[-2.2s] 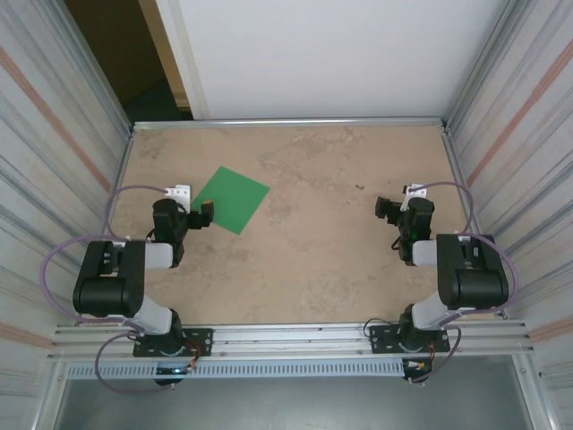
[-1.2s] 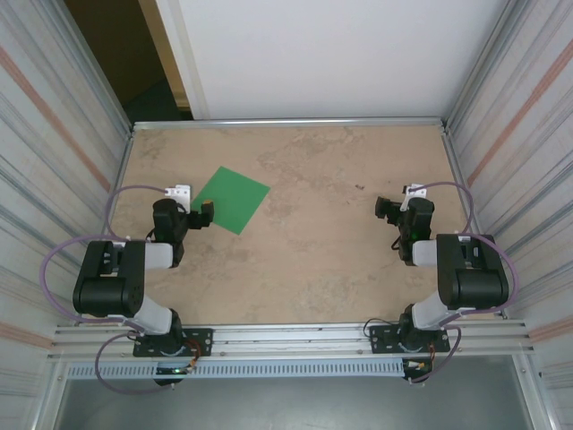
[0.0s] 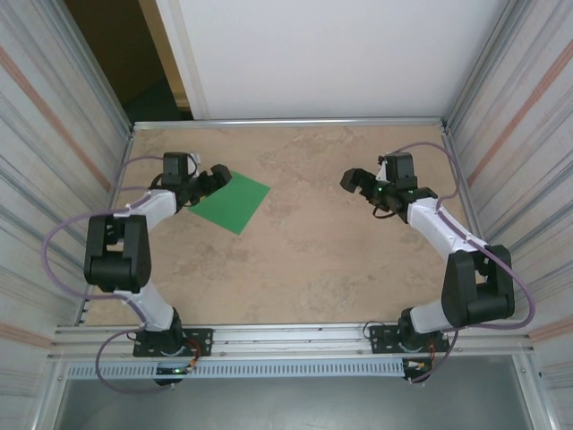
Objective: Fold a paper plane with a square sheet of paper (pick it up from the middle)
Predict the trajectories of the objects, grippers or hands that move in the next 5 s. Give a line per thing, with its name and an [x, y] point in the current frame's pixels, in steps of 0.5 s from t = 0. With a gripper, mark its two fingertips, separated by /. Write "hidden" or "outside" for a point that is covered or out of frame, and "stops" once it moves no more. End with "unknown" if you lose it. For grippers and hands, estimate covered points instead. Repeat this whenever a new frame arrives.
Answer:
green sheet of paper: [229, 199] [242, 213] [255, 227] [273, 241] [284, 249] [285, 250] [285, 250] [284, 248] [282, 242] [278, 240] [277, 241]
robot's left gripper: [209, 190]/[229, 176] [208, 197]/[227, 183] [224, 218]/[242, 201] [257, 244]/[271, 226] [260, 253]/[272, 237] [260, 252]/[273, 240] [260, 244]/[277, 236] [262, 244]/[282, 236] [263, 243]/[282, 233] [261, 243]/[278, 233] [256, 243]/[271, 236]
robot's right gripper: [345, 181]/[369, 194] [337, 189]/[360, 202] [311, 200]/[336, 210] [286, 223]/[304, 232] [294, 225]/[312, 235] [298, 218]/[316, 226] [299, 239]/[315, 244] [299, 241]/[315, 247] [292, 236]/[307, 242] [284, 232]/[295, 237] [289, 233]/[299, 239]

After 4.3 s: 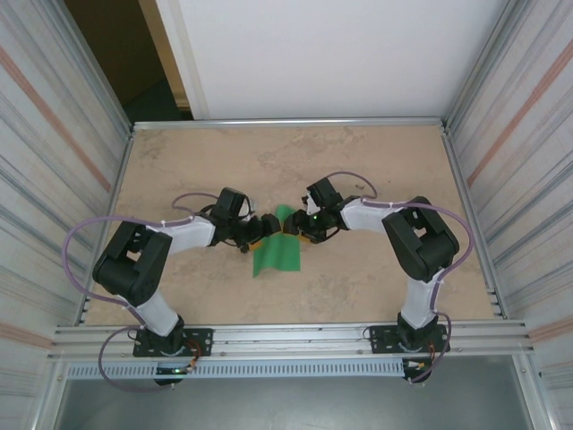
green sheet of paper: [278, 239] [278, 241] [277, 242] [277, 242] [273, 241] [270, 241] [268, 239] [277, 224] [284, 217] [285, 221] [287, 224]
robot's left gripper: [262, 243]/[280, 232] [257, 243]/[275, 235] [255, 242]/[268, 238] [255, 242]/[267, 238] [254, 241]/[270, 234] [254, 241]/[271, 234] [256, 242]/[263, 239] [275, 217]/[278, 215] [282, 210]/[285, 207] [278, 212]/[281, 209] [278, 222]/[281, 218]
robot's right gripper: [285, 233]/[297, 238] [286, 233]/[296, 238] [296, 232]/[306, 238] [289, 232]/[299, 236] [285, 237]/[294, 241] [280, 238]/[286, 241] [289, 230]/[296, 235] [303, 203]/[314, 214] [290, 202]/[300, 212] [294, 204]/[300, 211] [300, 210]/[300, 210]

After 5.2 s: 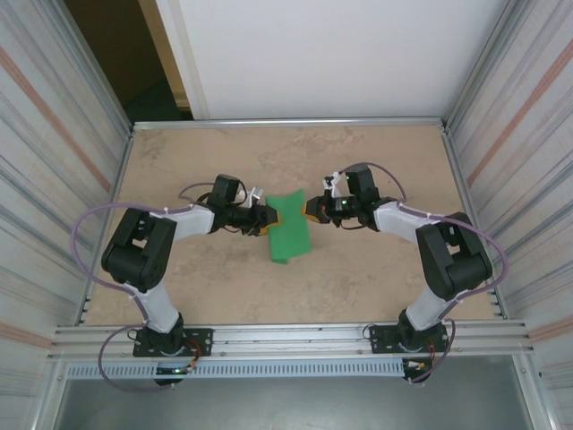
green sheet of paper: [287, 226] [280, 232] [275, 237] [272, 239] stops
robot's left gripper: [277, 227]/[282, 222] [263, 235]/[276, 227] [255, 245]/[271, 236] [258, 242]/[272, 235] [258, 244]/[267, 239] [258, 244]/[265, 241] stops
robot's right gripper: [301, 212]/[301, 212] [292, 224]/[292, 224] [286, 224]/[286, 224] [283, 229]/[283, 229] [285, 223]/[294, 229] [304, 218]/[315, 224] [302, 222]/[312, 228] [299, 226]/[310, 232] [297, 228]/[308, 234] [295, 228]/[306, 233] [289, 229]/[299, 234]

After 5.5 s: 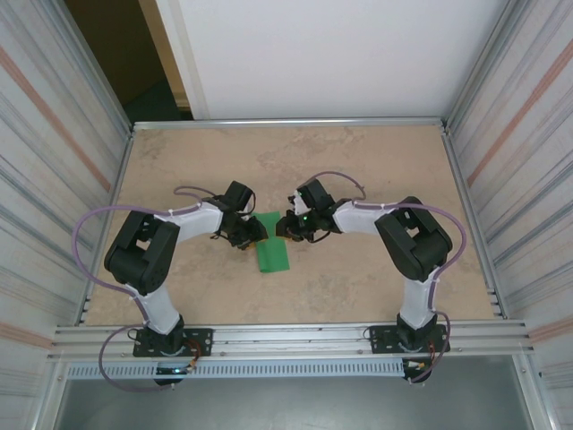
robot's left gripper: [257, 248]/[264, 244] [257, 248]/[264, 244] [257, 244]/[267, 239] [253, 226]/[261, 222] [274, 237]/[276, 236] [267, 241]/[269, 240] [250, 243]/[252, 242] [261, 237]/[262, 236] [254, 231]/[256, 230] [258, 220]/[260, 219] [253, 219]/[255, 218]

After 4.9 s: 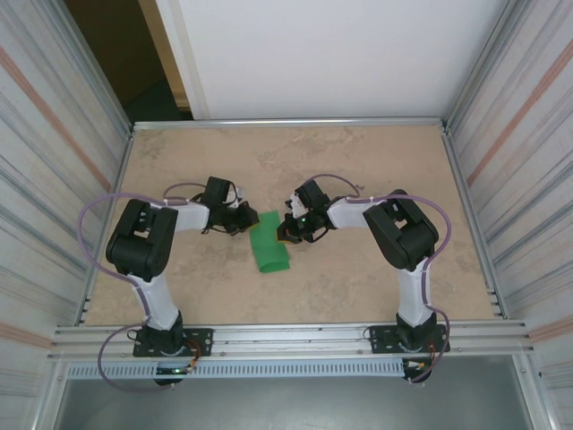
robot's left gripper: [258, 223]/[259, 221] [242, 208]/[244, 207] [263, 241]/[265, 240] [235, 226]/[236, 225] [270, 245]/[271, 244] [249, 256]/[250, 255] [266, 247]/[267, 246] [253, 265]/[254, 264] [266, 258]/[267, 256] [253, 270]/[255, 269] [270, 257]/[272, 256]

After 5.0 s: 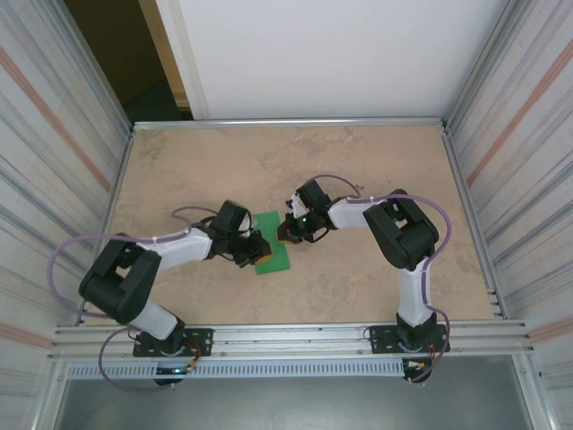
green sheet of paper: [268, 242] [268, 242] [280, 238] [292, 234] stops
robot's left gripper: [270, 256]/[272, 255] [257, 279]/[258, 278] [264, 247]/[267, 245] [281, 229]/[284, 227] stops
robot's right gripper: [280, 242]/[280, 242] [280, 242]/[280, 242] [295, 234]/[295, 234] [306, 224]/[318, 229] [312, 240]/[325, 248] [308, 248]/[318, 255] [305, 253]/[312, 257] [303, 255]/[308, 259] [301, 250]/[306, 253] [301, 247]/[303, 248] [305, 249]/[305, 249]

